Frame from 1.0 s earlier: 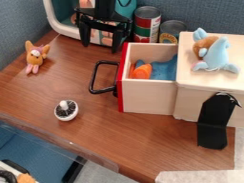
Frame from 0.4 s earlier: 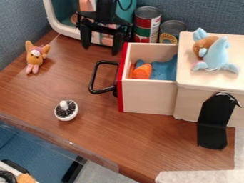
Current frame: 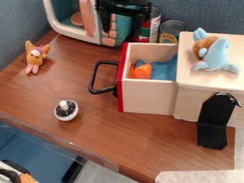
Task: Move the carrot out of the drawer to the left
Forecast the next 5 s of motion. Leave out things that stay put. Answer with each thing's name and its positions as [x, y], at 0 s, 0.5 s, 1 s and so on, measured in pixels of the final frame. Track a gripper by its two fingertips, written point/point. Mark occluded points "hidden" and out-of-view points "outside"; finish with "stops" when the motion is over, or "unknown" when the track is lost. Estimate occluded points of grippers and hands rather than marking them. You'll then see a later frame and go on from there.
orange toy carrot: [143, 72] [143, 72] [143, 72] [143, 72] [142, 73] [143, 72] [144, 72] [125, 51] [90, 39] [61, 52] [62, 65]
black robot gripper: [106, 31]/[136, 37] [129, 34]/[159, 41] [132, 45]/[159, 55] [134, 62]/[160, 71] [133, 71]/[159, 81] [137, 71]/[156, 79] [138, 71]/[154, 78] [120, 47]/[136, 54] [83, 37]/[101, 42] [56, 49]/[71, 54] [56, 61]/[71, 65]

